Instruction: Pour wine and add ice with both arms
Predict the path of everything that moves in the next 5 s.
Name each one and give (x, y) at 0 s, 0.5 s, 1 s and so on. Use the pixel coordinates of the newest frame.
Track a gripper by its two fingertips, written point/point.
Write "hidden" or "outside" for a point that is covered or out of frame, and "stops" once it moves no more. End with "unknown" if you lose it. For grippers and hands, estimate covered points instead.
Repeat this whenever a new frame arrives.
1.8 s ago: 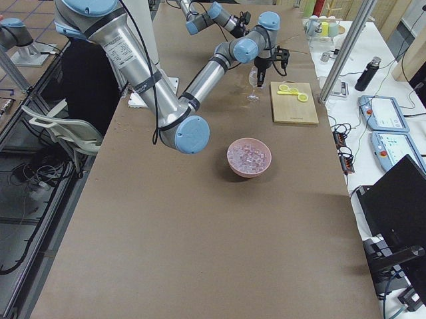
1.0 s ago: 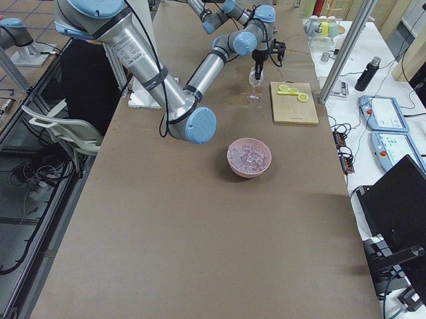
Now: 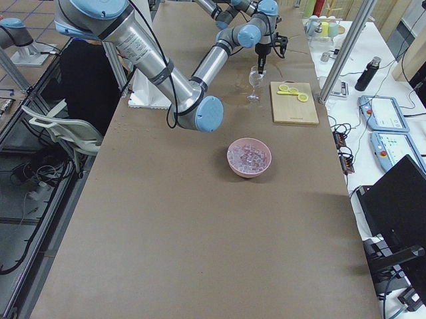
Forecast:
robot's left gripper: (276, 26)/(275, 28) (272, 20)/(272, 22) (270, 19)/(269, 20) (269, 17)/(268, 19) (270, 16)/(269, 18) (269, 16)/(269, 18) (269, 17)/(269, 19) (268, 20)/(268, 21) (267, 23)/(267, 25) (266, 25)/(266, 27) (264, 27)/(264, 28)
robot's right gripper: (261, 71)/(260, 74) (260, 64)/(260, 67) (262, 67)/(261, 69) (263, 65)/(263, 68) (263, 62)/(263, 65) (263, 66)/(263, 68) (260, 66)/(259, 68) (255, 67)/(255, 70) (258, 61)/(256, 73) (268, 70)/(266, 82) (266, 82)/(263, 96)

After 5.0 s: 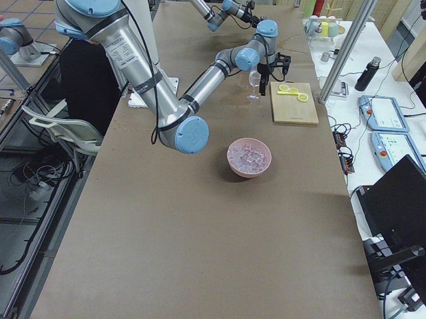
robot's left gripper: (264, 27)/(264, 28) (262, 28)/(262, 29) (261, 29)/(261, 30) (261, 29)/(261, 31) (260, 30)/(260, 31) (260, 30)/(260, 31) (260, 28)/(260, 32) (259, 28)/(259, 32) (256, 27)/(256, 31) (255, 25)/(254, 30) (251, 22)/(251, 27)
robot's right gripper: (266, 82)/(263, 96) (267, 91)/(264, 105) (270, 108)/(269, 123) (271, 130)/(272, 146) (264, 153)/(268, 171) (258, 177)/(263, 199) (246, 203)/(250, 228) (237, 218)/(241, 245) (235, 227)/(236, 255) (237, 227)/(239, 255) (242, 226)/(243, 254)

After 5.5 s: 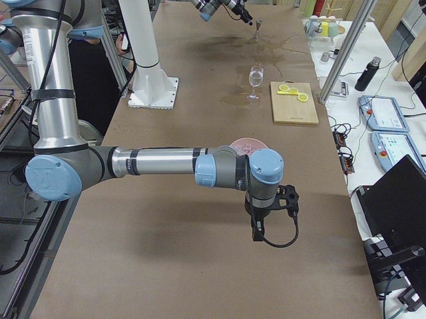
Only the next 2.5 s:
robot's left gripper: (251, 20)/(251, 25) (252, 16)/(253, 21) (254, 10)/(256, 15) (257, 7)/(258, 12) (256, 3)/(257, 10) (253, 0)/(254, 6)
robot's right gripper: (254, 211)/(256, 237) (261, 199)/(263, 223) stops

